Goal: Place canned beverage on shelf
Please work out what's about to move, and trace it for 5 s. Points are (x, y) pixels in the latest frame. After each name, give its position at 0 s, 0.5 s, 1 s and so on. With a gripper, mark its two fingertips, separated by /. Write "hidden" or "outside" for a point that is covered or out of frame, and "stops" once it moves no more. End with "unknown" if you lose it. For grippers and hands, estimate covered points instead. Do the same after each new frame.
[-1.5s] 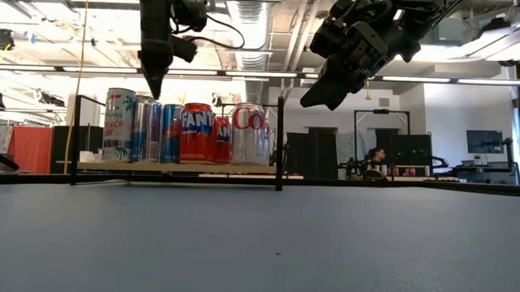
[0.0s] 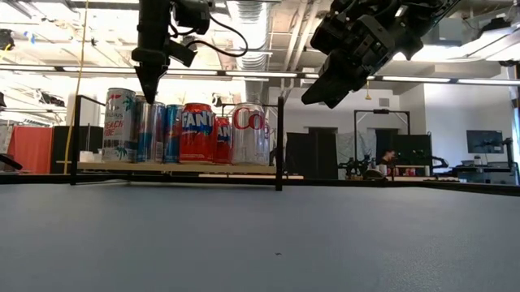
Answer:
robot's left gripper: (152, 101)/(151, 102) (151, 101)/(151, 101) (164, 88)/(164, 88) (155, 92)/(155, 92) (153, 97)/(153, 97) (152, 97)/(152, 97) (151, 100)/(151, 100) (150, 101)/(150, 101) (149, 105)/(149, 105) (156, 102)/(156, 102) (156, 101)/(156, 101)

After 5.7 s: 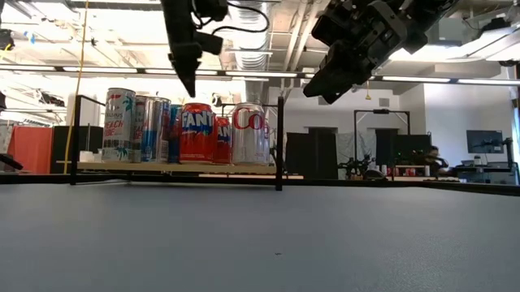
robot's left gripper: (192, 95)/(192, 95) (189, 106)/(189, 106) (182, 107)/(182, 107) (193, 106)/(193, 106) (239, 31)/(239, 31) (181, 21)/(181, 21) (147, 52)/(147, 52) (143, 85)/(143, 85) (143, 102)/(143, 102) (142, 108)/(142, 108) (141, 108)/(141, 108)
robot's right gripper: (304, 93)/(304, 93) (305, 94)/(305, 94) (306, 95)/(306, 95) (305, 94)/(305, 94) (305, 68)/(305, 68) (354, 23)/(354, 23) (373, 85)/(373, 85) (383, 90)/(383, 90) (378, 117)/(378, 117) (381, 128)/(381, 128) (384, 135)/(384, 135)

